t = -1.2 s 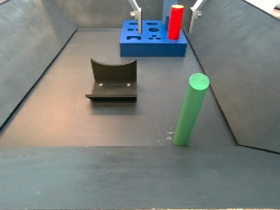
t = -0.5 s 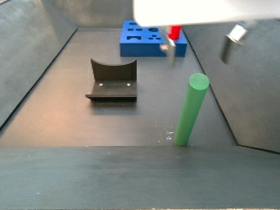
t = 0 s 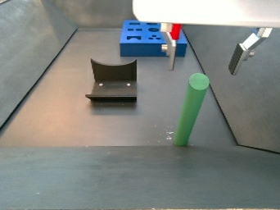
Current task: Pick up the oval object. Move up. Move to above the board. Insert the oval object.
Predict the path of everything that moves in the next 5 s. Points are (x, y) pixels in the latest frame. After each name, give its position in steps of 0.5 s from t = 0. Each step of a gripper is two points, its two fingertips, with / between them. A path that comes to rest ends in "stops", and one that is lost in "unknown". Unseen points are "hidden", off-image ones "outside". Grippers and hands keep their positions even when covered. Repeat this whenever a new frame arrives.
green oval peg: (191, 109) (191, 109) (190, 109) (192, 109) (194, 104) (196, 98) (205, 79) (216, 52) (193, 32) (174, 20) (163, 10)
gripper: (174, 68)/(228, 72) (170, 84)/(224, 93) (182, 93)/(205, 97) (184, 94)/(207, 98) (185, 93)/(208, 97) (188, 81)/(213, 86) (195, 59)/(224, 63) (206, 22)/(241, 25) outside outside outside

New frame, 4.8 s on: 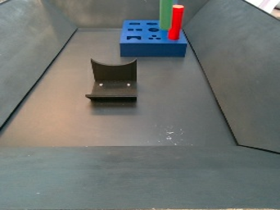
green oval peg: (166, 14) (159, 6) (155, 1) hidden (151, 4) (152, 5) (152, 4) (153, 6) (153, 10) (152, 12) (151, 11)

